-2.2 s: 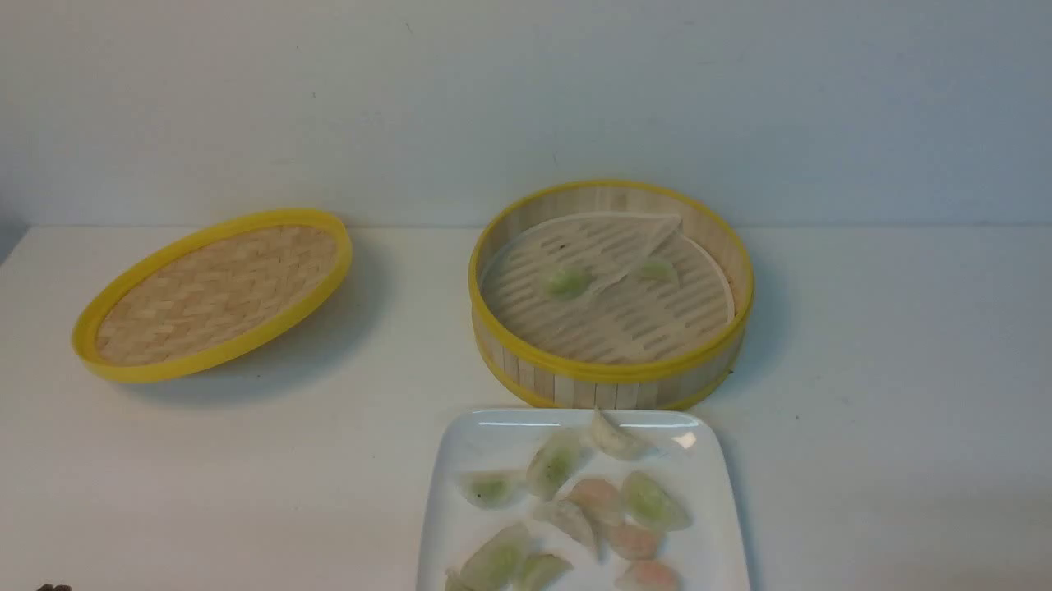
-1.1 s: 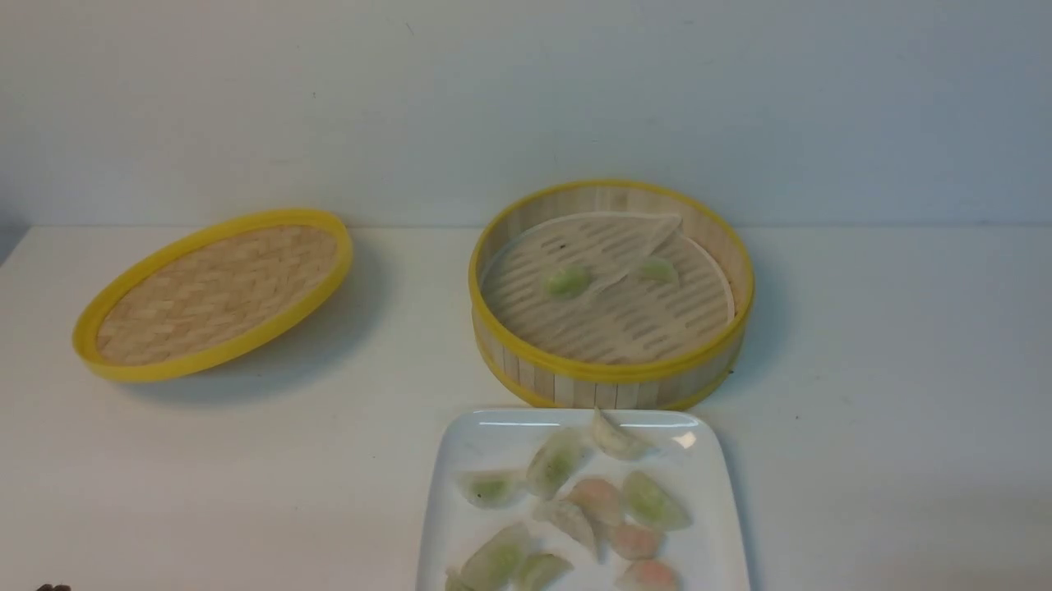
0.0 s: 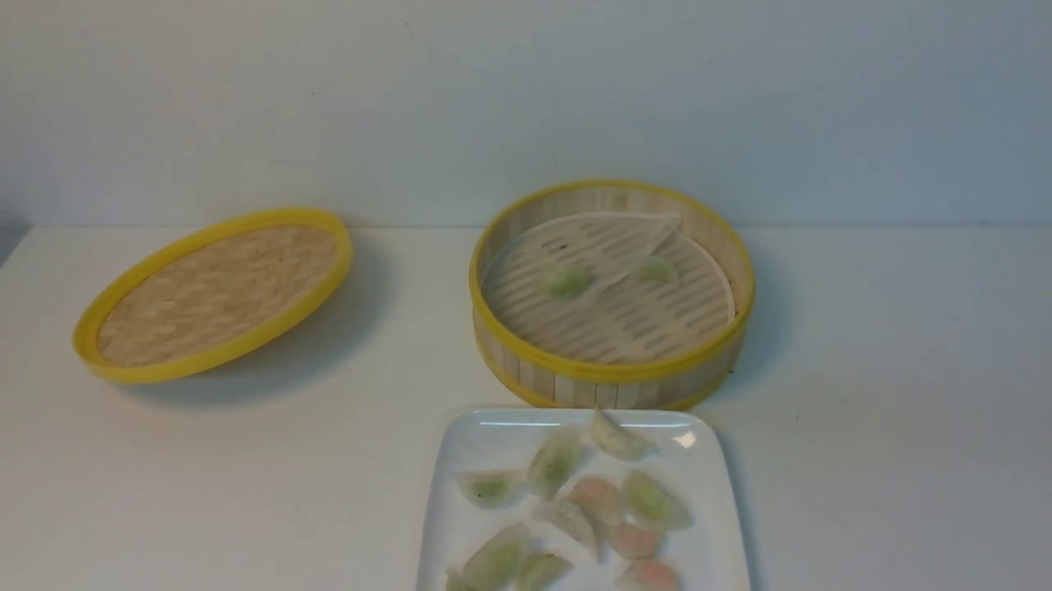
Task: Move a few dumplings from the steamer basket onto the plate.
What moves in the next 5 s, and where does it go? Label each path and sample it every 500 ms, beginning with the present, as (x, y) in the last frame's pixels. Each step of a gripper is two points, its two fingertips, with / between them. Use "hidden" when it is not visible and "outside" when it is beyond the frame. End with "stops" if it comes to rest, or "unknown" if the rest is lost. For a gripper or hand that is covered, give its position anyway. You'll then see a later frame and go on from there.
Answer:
robot's left gripper: outside (220, 210)/(220, 210) (498, 205)/(498, 205) (560, 226)/(561, 227) (534, 269)/(565, 303) (555, 295)/(557, 297) (558, 178)/(558, 178) (555, 254)/(586, 276) (555, 282)/(569, 294) (545, 134)/(565, 146) (428, 423)/(449, 440)

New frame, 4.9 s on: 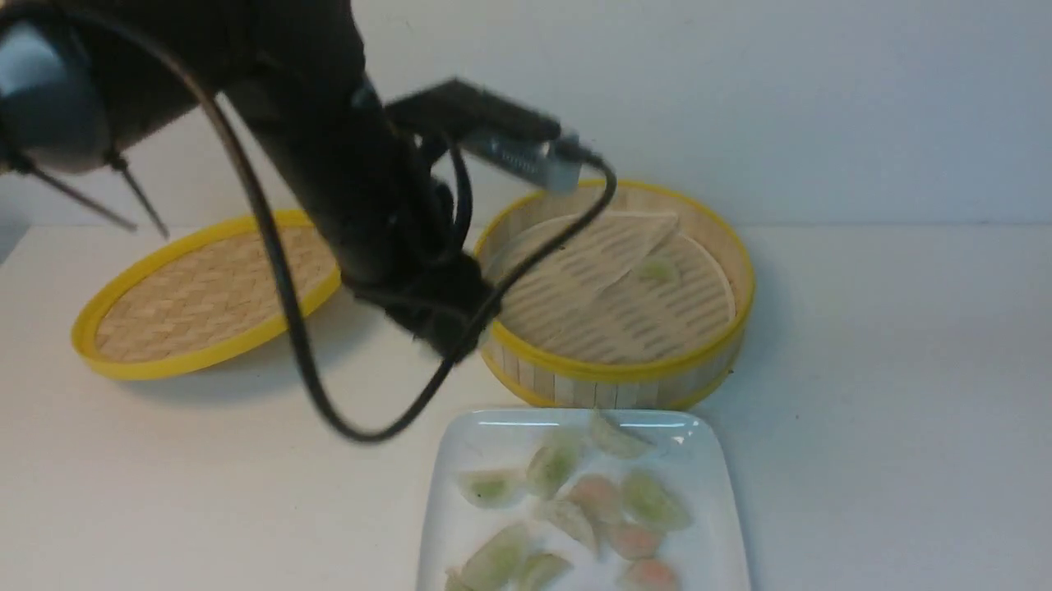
pale green dumpling: (654, 271) (654, 271) (654, 271) (654, 271) (654, 271) hidden hidden hidden (598, 566) (592, 576) (595, 568)
robot's left gripper: (446, 310)/(469, 325) (479, 576)/outside outside (535, 588)/(537, 589) (492, 554)/(492, 554) (421, 561)/(421, 561) (327, 561)/(327, 561) (206, 569)/(206, 569) outside outside outside
robot's right gripper: outside outside (1043, 419)/(1043, 419) (815, 279)/(816, 279) (682, 217)/(703, 208) (620, 276)/(657, 255) (652, 251)/(666, 245) (712, 217)/(731, 211) (610, 538)/(628, 527) (547, 576)/(600, 545) (672, 369)/(675, 368)

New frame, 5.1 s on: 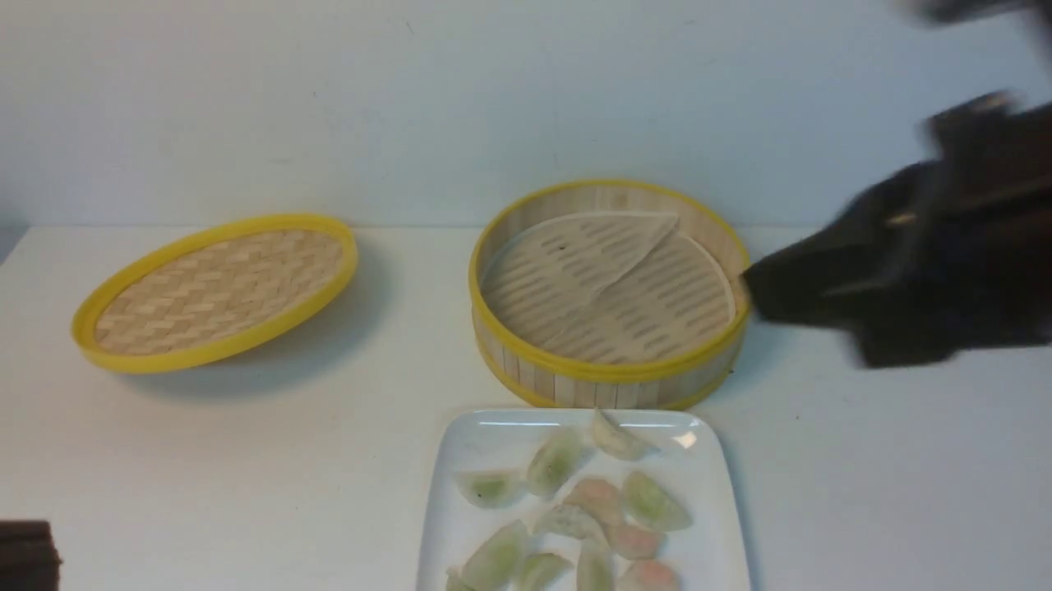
robot's left gripper: (48, 578)/(48, 578) (21, 404)/(21, 404) outside outside outside (67, 476)/(67, 476) outside stops
robot's right gripper: (770, 289)/(771, 288) outside outside outside outside outside outside outside outside outside outside

